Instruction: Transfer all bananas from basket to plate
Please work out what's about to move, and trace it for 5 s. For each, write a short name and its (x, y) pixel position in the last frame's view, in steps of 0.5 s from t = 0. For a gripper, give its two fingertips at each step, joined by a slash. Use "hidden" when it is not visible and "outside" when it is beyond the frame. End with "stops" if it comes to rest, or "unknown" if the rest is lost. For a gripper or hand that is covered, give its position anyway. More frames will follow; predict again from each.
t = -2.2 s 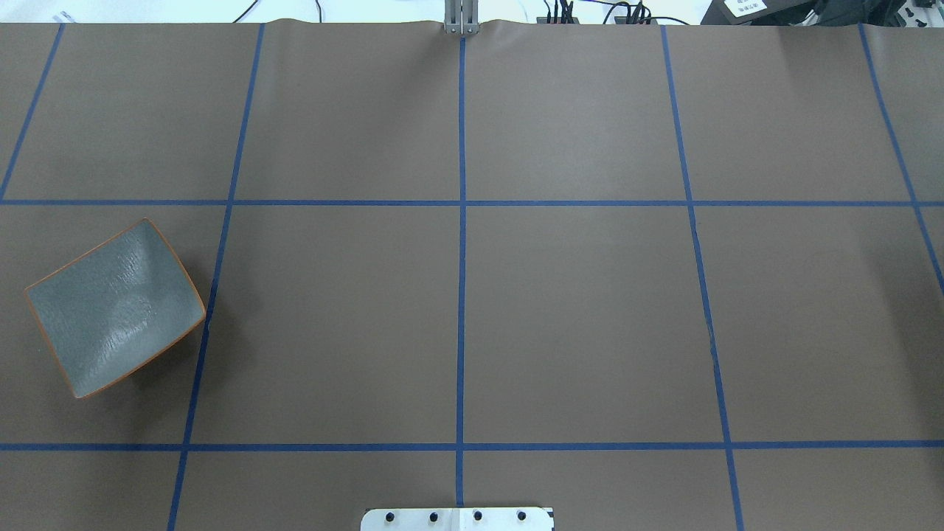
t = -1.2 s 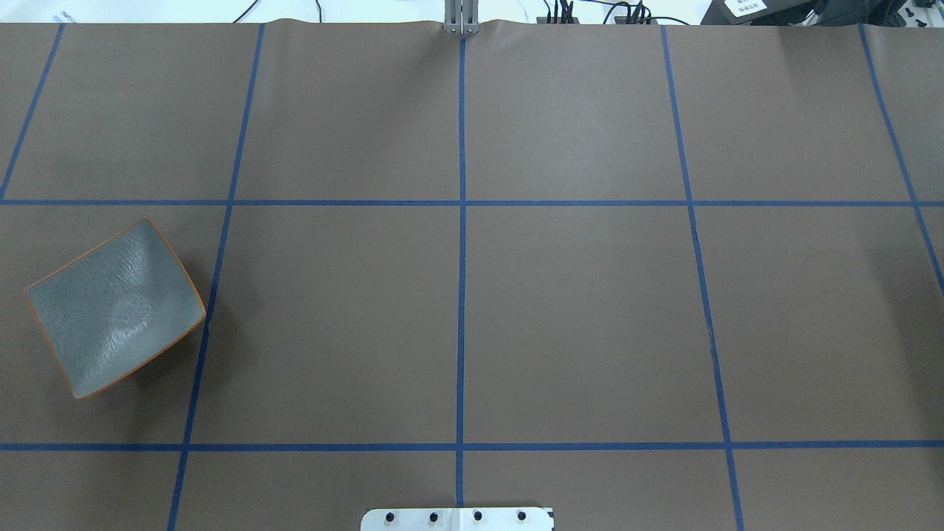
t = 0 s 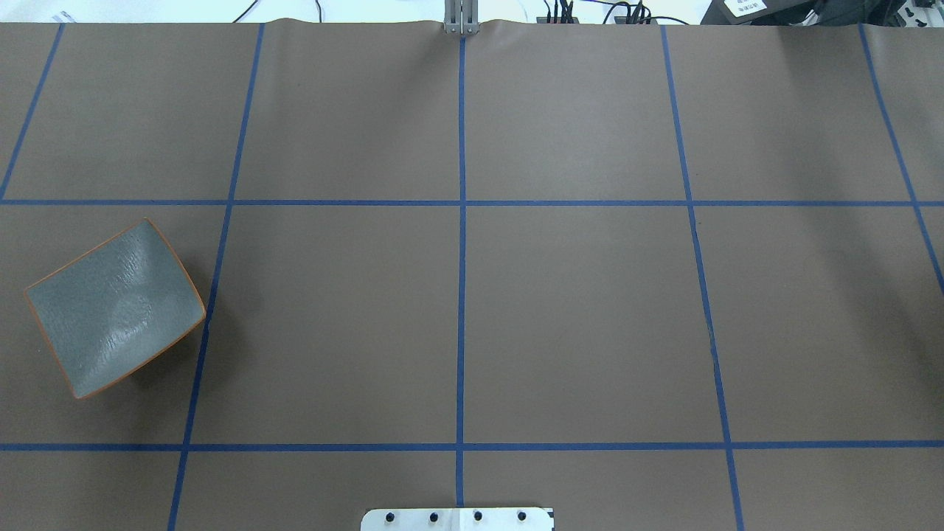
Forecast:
straighter yellow banana: hidden (892, 159) (693, 198) (598, 212) (532, 219) (511, 227) (506, 227) (496, 237) (487, 249) stops
robot's left gripper: outside outside outside (84, 163)/(137, 144) (273, 185)/(329, 155) (383, 237)/(440, 205) (441, 272)/(501, 240) (455, 278)/(515, 248) (456, 280)/(516, 250) (474, 279)/(512, 260) (479, 278)/(511, 262)
robot's right gripper: outside (886, 113)/(917, 107) (666, 156)/(692, 159) (565, 166)/(591, 174) (525, 168)/(550, 178) (507, 174)/(533, 183) (502, 173)/(527, 183) (492, 180)/(518, 190) (481, 190)/(508, 200) stops

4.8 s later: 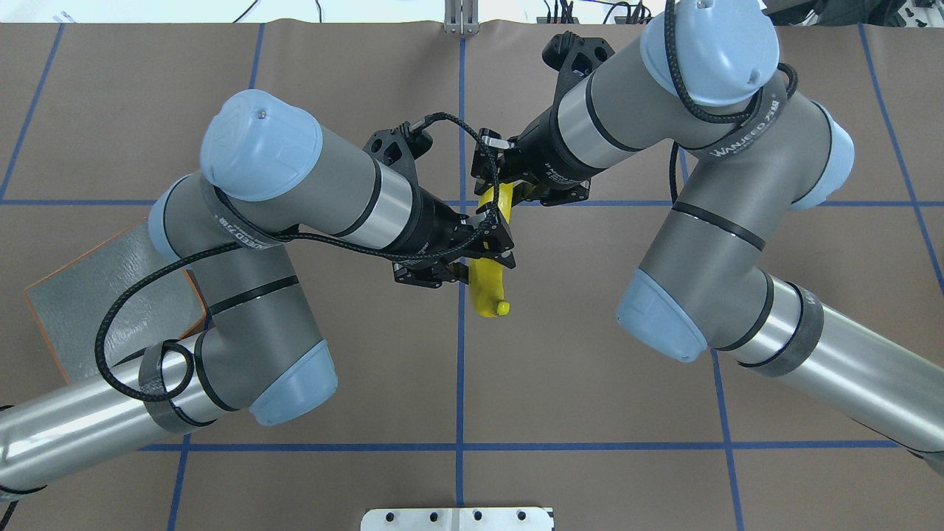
straighter yellow banana: (488, 249) (488, 242) (483, 237) (421, 247) (321, 257) (226, 258) (131, 260) (117, 268) (104, 277) (93, 296) (99, 302)
robot's left gripper: (478, 278)/(510, 262) (479, 277)/(510, 262) (474, 277)/(504, 262) (433, 286)/(461, 271) (294, 297)/(320, 281) (167, 292)/(193, 272) (127, 302)/(153, 281) (115, 310)/(141, 289) (101, 316)/(127, 297) (79, 330)/(109, 309) (58, 325)/(111, 286)
robot's right gripper: (480, 190)/(507, 200) (463, 173)/(519, 200) (478, 146)/(537, 178) (565, 104)/(619, 141) (632, 113)/(685, 141) (657, 123)/(710, 146) (662, 126)/(715, 149) (662, 126)/(715, 149) (662, 127)/(715, 149) (662, 127)/(715, 150) (699, 130)/(752, 148)

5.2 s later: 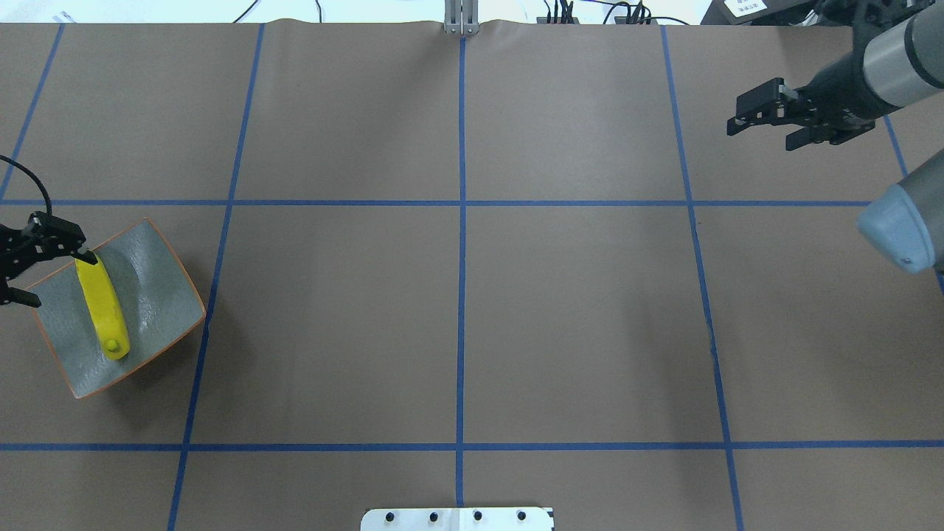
robot's left gripper: (40, 300)/(93, 262) outside/(43, 205) outside/(42, 195) outside/(42, 194) outside/(43, 193) outside/(44, 193) outside/(44, 193) outside/(46, 192) outside/(51, 187) stops
robot's right gripper: (735, 131)/(789, 144) (869, 145)/(926, 142) outside outside outside outside outside outside outside outside outside

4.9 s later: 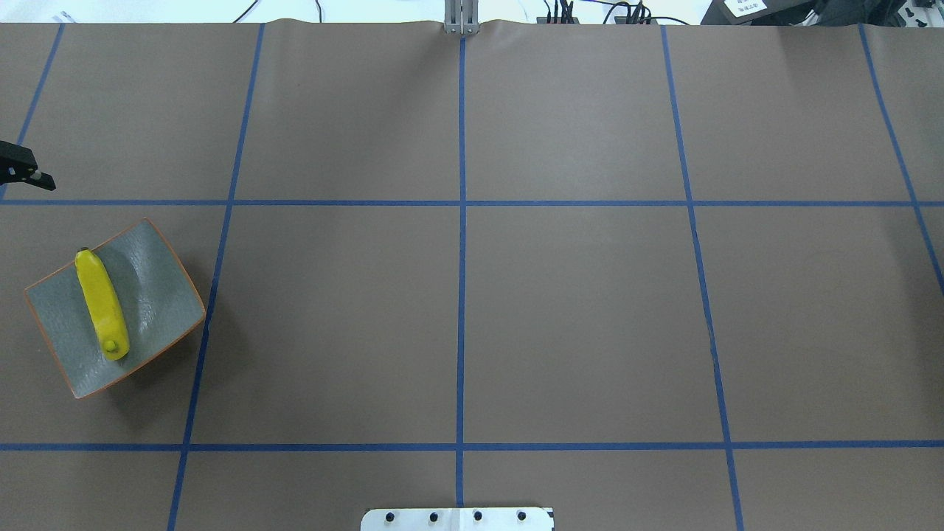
curved yellow banana: hidden hidden hidden hidden (882, 157) (734, 177) (585, 197) (549, 215) (515, 234) (490, 248) (490, 250)
robot's left gripper: outside/(51, 186) outside/(52, 186) outside/(53, 185) (29, 195)/(81, 164) (123, 189)/(173, 163) (241, 208)/(289, 177) (355, 222)/(406, 184) (421, 250)/(475, 214) (442, 266)/(497, 232) (448, 276)/(504, 243) (454, 281)/(508, 250)
robot's right gripper: outside outside outside outside (842, 113)/(870, 111) (676, 127)/(702, 130) (566, 148)/(592, 155) (506, 173)/(533, 184) (485, 187)/(512, 200) stops

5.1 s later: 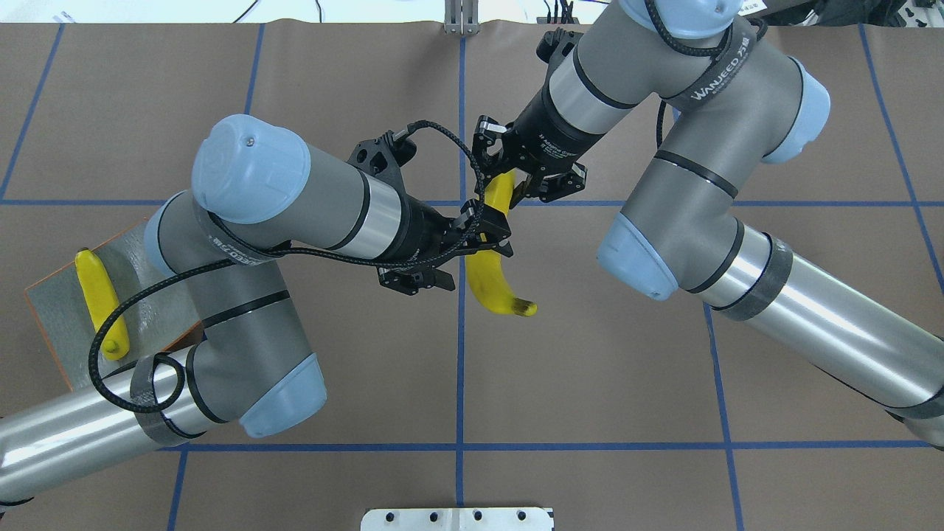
curved yellow banana: (490, 251) (491, 253) (492, 251) (498, 257) (467, 255) (370, 245) (242, 232) (163, 235) (152, 260) (140, 285) (136, 292)
robot's left gripper: (455, 281)/(508, 251) (466, 282)/(504, 260) (472, 279)/(500, 264) (472, 279)/(497, 265) (446, 281)/(470, 267) (349, 276)/(369, 255) (205, 266)/(221, 241) (128, 267)/(139, 240) (112, 278)/(123, 252) (111, 287)/(126, 250) (101, 295)/(127, 236)
robot's right gripper: (481, 190)/(508, 203) (481, 192)/(509, 204) (479, 192)/(513, 207) (469, 179)/(529, 208) (502, 150)/(560, 184) (562, 123)/(617, 160) (579, 115)/(633, 152) (582, 116)/(636, 152) (587, 119)/(641, 155) (590, 122)/(644, 157) (605, 121)/(660, 154)

